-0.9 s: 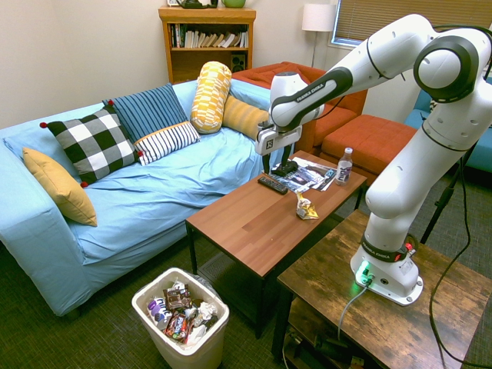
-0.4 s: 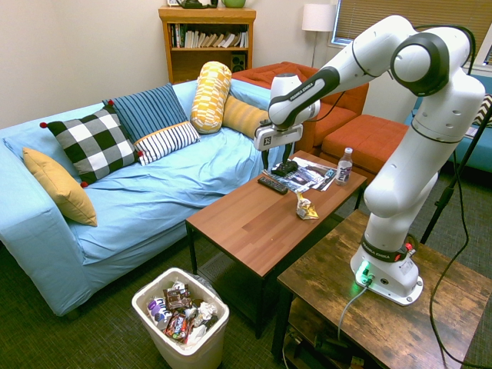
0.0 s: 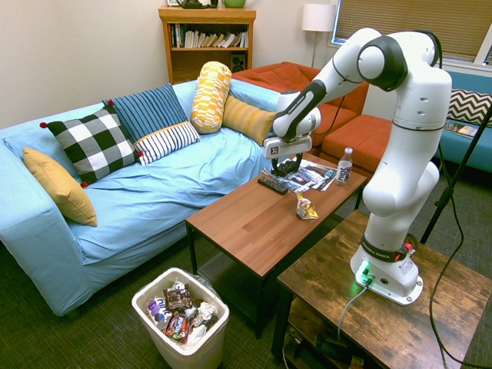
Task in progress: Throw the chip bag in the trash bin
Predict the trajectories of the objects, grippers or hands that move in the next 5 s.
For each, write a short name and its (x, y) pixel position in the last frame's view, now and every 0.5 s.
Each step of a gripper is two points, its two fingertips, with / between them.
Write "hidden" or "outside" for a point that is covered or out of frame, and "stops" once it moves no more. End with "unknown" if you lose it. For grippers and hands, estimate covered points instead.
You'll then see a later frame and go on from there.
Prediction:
crumpled yellow chip bag: (306, 208) (306, 208) (306, 208) (306, 208) (305, 208) (303, 209) (298, 202) (271, 185) (221, 199) (195, 237) (191, 266)
robot gripper: (278, 175)/(297, 171) (290, 192)/(309, 187) (291, 202)/(310, 198) (291, 205)/(308, 199) (293, 205)/(303, 201) (295, 204)/(300, 202) (293, 195)/(295, 193) (265, 176)/(267, 175) (213, 190)/(215, 189) (183, 225)/(187, 223) (178, 246)/(184, 242)

